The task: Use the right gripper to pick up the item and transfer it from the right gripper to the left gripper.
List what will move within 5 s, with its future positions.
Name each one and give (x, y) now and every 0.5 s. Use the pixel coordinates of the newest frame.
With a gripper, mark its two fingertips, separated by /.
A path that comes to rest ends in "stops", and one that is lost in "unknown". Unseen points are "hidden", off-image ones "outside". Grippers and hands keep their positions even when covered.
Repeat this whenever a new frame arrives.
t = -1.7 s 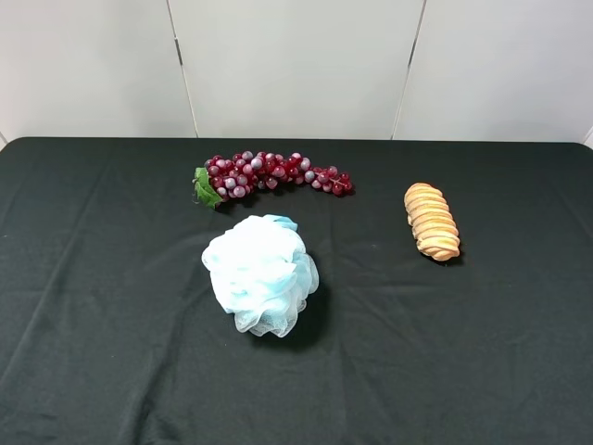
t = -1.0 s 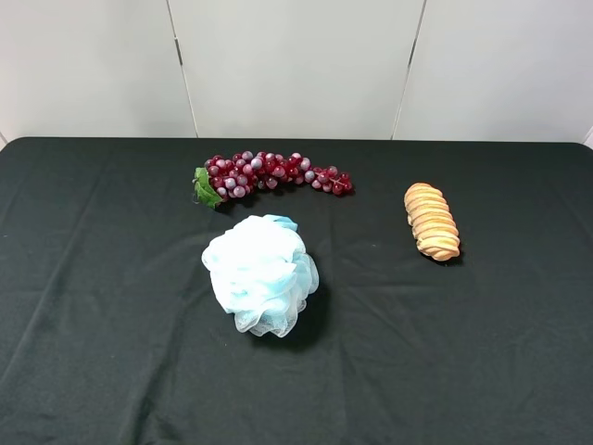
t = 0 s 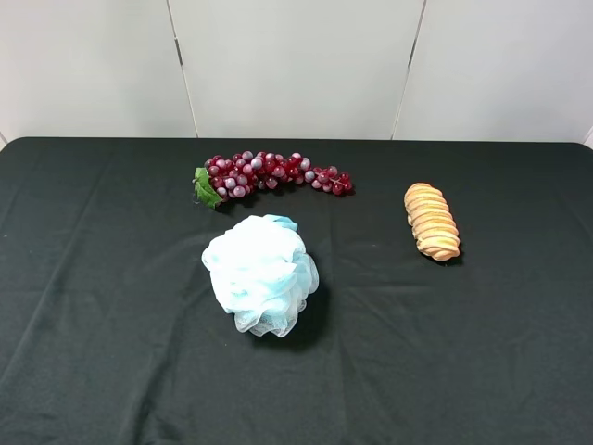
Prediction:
right gripper: outside outside (578, 173)/(591, 167) (529, 200)/(591, 193) (479, 210)/(558, 202) (445, 218)/(516, 211) (422, 231)/(486, 224) (412, 241)/(473, 233) (409, 245)/(466, 237) (408, 250)/(462, 241) (411, 251)/(458, 240)

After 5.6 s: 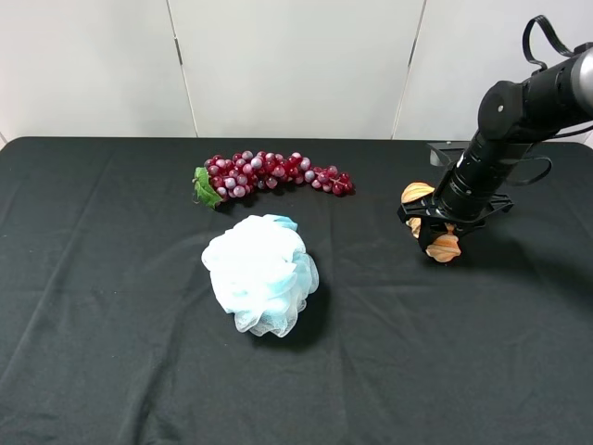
ridged bread roll: (431, 222) (434, 220) (449, 205) (466, 199) (478, 188) (459, 196) (410, 225) (368, 264) (355, 235) (341, 206) (338, 200)
right gripper: (425, 248)/(445, 237) (430, 243)/(447, 234) (445, 228)/(462, 219) (465, 224)/(481, 213) (480, 216)/(495, 203) (467, 228)/(481, 211) (435, 266)/(448, 243) (405, 295)/(416, 271) (393, 267)/(404, 245) (381, 240)/(392, 218) (379, 235)/(390, 212)

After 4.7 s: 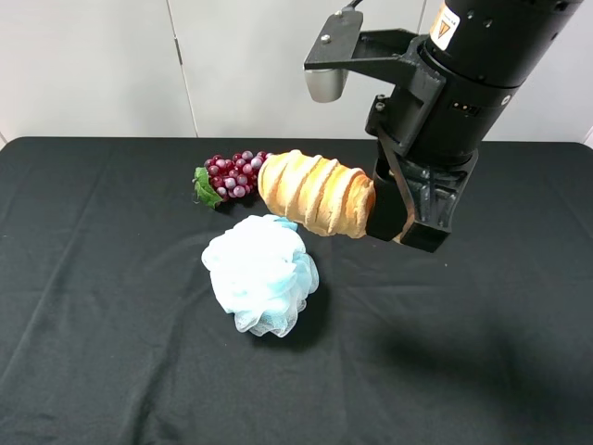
ridged bread roll: (338, 200) (338, 200) (335, 201) (329, 203) (322, 206) (310, 209) (298, 212) (289, 192) (284, 195) (279, 193) (270, 193)
left gripper: outside (86, 184)/(44, 220) (151, 144)/(120, 201) (209, 128)/(183, 196) (254, 115)/(230, 192) (253, 106)/(228, 193) (252, 97)/(225, 195) (251, 158)/(222, 238) (253, 133)/(229, 223) (254, 113)/(233, 209) (254, 112)/(233, 209)
right gripper: (379, 235)/(390, 212) (379, 235)/(390, 212) (375, 238)/(386, 215) (369, 242)/(381, 219) (361, 246)/(374, 222) (350, 246)/(363, 223) (339, 247)/(352, 223) (324, 236)/(339, 213) (321, 238)/(335, 215) (314, 240)/(330, 217) (306, 242)/(322, 218)

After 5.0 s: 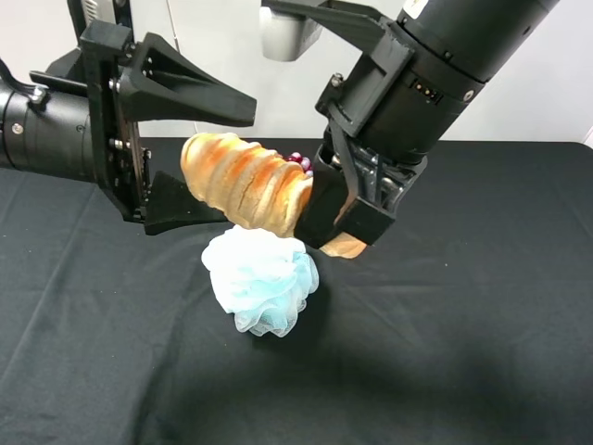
ridged bread roll: (270, 193) (261, 189) (260, 193) (259, 198) (259, 202) stops
left gripper: (254, 112)/(233, 209) (251, 123)/(233, 202) (248, 140)/(234, 190) (246, 156)/(236, 178) stops
right gripper: (306, 242)/(322, 218) (297, 240)/(314, 216) (294, 248)/(319, 216) (291, 257)/(326, 216) (303, 281)/(372, 221) (358, 249)/(428, 186) (435, 190)/(486, 100) outside outside outside outside

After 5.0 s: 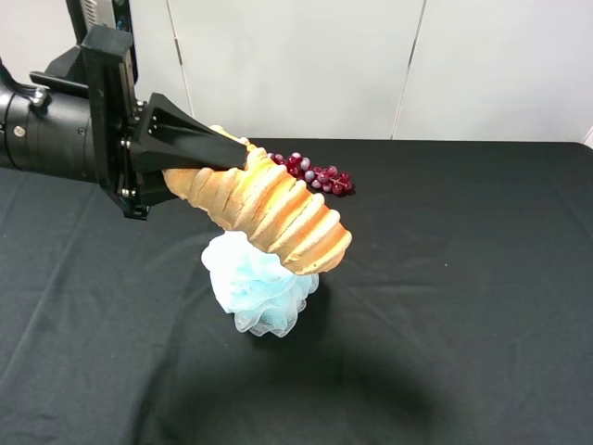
ridged bread roll: (258, 204) (257, 200) (256, 199) (230, 125) (176, 101) (134, 135) (126, 175) (141, 197) (147, 211) (134, 221) (139, 214)
left gripper: (246, 158)/(236, 179) (245, 157)/(236, 177) (245, 157)/(236, 176) (226, 85)/(213, 99) (179, 64)/(161, 74) (141, 103)/(118, 109) (134, 147)/(110, 150) (149, 173)/(125, 175) (154, 189)/(131, 190) (142, 200)/(119, 201) (147, 202)/(110, 203)

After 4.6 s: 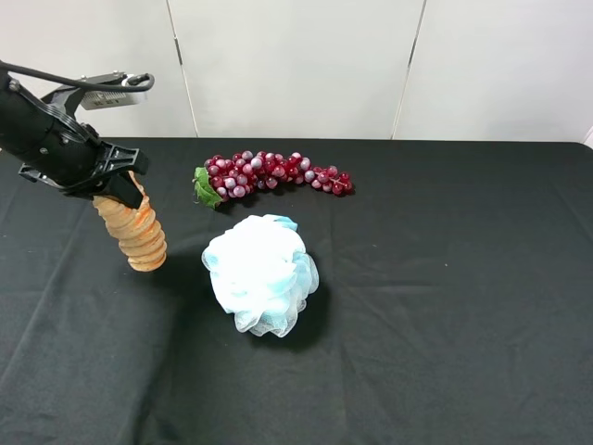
ridged bread roll: (132, 223) (141, 211) (150, 200) (150, 196) (138, 205) stops
left gripper: (139, 202)/(117, 203) (149, 202)/(109, 203) (159, 201)/(101, 202) (162, 192)/(94, 193) (157, 172)/(89, 173) (88, 121)/(14, 109) outside outside outside outside outside

